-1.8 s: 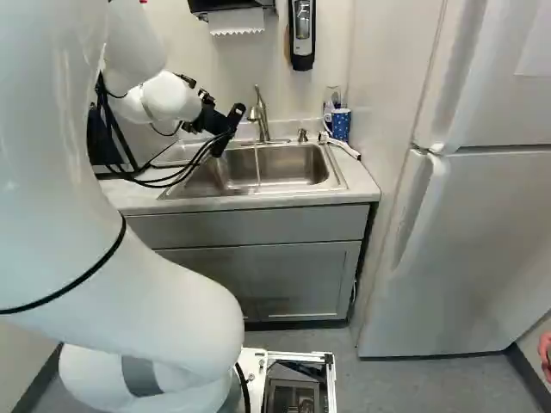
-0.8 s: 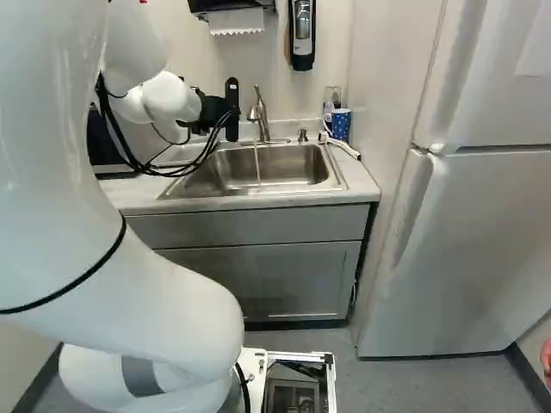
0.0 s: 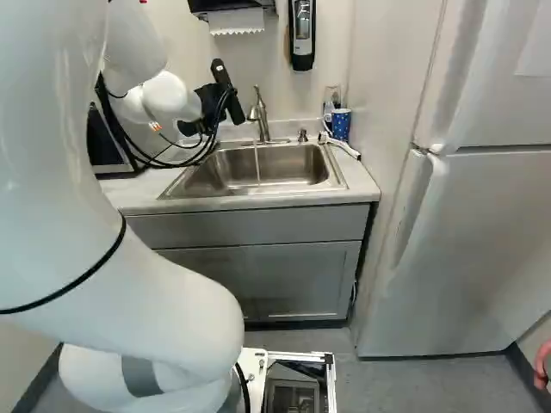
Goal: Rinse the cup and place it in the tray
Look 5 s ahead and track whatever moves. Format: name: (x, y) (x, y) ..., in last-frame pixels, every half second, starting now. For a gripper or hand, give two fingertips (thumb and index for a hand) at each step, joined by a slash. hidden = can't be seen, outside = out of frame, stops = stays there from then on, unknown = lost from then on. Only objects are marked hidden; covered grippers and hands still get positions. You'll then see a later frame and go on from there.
dark blue cup: (198, 120) (200, 122) (202, 123) (204, 125) (206, 126) (209, 126) (208, 126) (202, 127) (195, 128) (190, 130) (191, 136)
black robot gripper: (195, 108)/(207, 126) (194, 111)/(210, 125) (194, 113)/(212, 124) (194, 117)/(215, 122) (195, 120)/(216, 120) (196, 122)/(218, 119) (196, 122)/(217, 118) (190, 122)/(211, 119) (183, 123)/(205, 120) (178, 125)/(200, 123) (179, 131)/(200, 129)

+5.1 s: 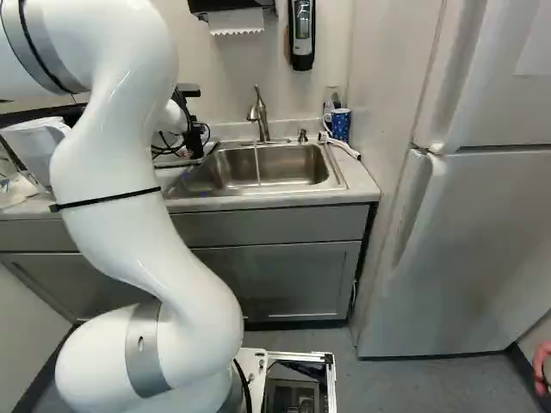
black robot gripper: (179, 132)/(201, 130) (177, 133)/(203, 130) (171, 132)/(206, 128) (167, 126)/(207, 123) (166, 119)/(205, 116) (165, 111)/(206, 108) (168, 101)/(210, 98) (172, 91)/(214, 88) (181, 81)/(223, 78) (190, 73)/(232, 70) (200, 70)/(241, 67)
human hand on the right: (542, 379)/(543, 395) (543, 380)/(546, 396) (546, 381)/(549, 394) (548, 380)/(549, 389) (549, 376)/(549, 383) (549, 370)/(549, 377) outside outside outside outside outside

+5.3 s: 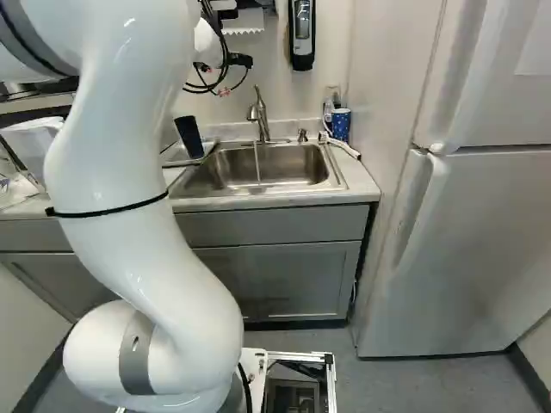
black robot gripper: (206, 71)/(246, 68) (210, 73)/(250, 71) (214, 77)/(253, 74) (216, 81)/(255, 77) (217, 84)/(256, 81) (217, 88)/(256, 85) (217, 92)/(256, 88) (218, 95)/(257, 91) (221, 96)/(259, 93) (223, 106)/(262, 103) (225, 121)/(264, 118)

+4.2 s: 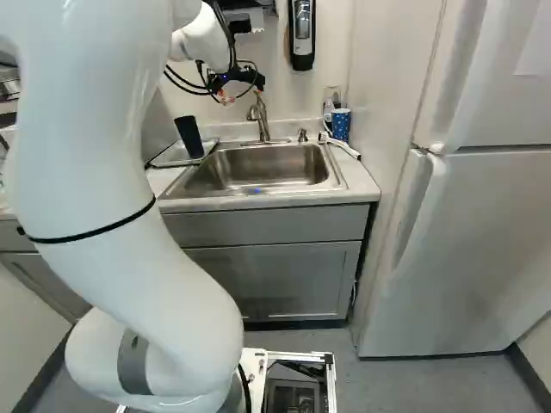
dark blue cup: (189, 137) (189, 137) (189, 137) (189, 137) (189, 137) (189, 137) (196, 133) (203, 130) (212, 125) (219, 122) (221, 120)
metal faucet handle: (258, 97) (258, 97) (258, 97) (258, 97) (258, 97) (258, 97) (262, 96) (266, 95) (271, 93) stops
black robot gripper: (222, 96)/(260, 94) (224, 112)/(263, 109) (225, 127)/(266, 124) (226, 139)/(268, 136) stops

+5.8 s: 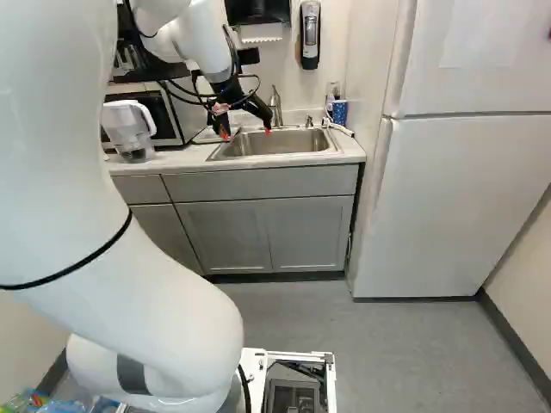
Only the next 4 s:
black robot gripper: (228, 140)/(268, 134) (229, 145)/(268, 139) (229, 149)/(269, 145) (230, 154)/(269, 150) (230, 163)/(270, 160) (231, 173)/(271, 170) (232, 184)/(272, 182) (232, 193)/(273, 190) (232, 198)/(274, 194)
human hand on the right: outside outside outside (546, 298)/(549, 301) (540, 257)/(539, 271) (536, 225)/(532, 247) (541, 232)/(542, 253) (540, 225)/(533, 244) (532, 226)/(523, 234)
human hand on the left: outside outside outside (548, 315)/(538, 322) (547, 275)/(537, 287) (547, 246)/(537, 262) (549, 257)/(546, 271) (544, 250)/(536, 263) (535, 241)/(529, 255)

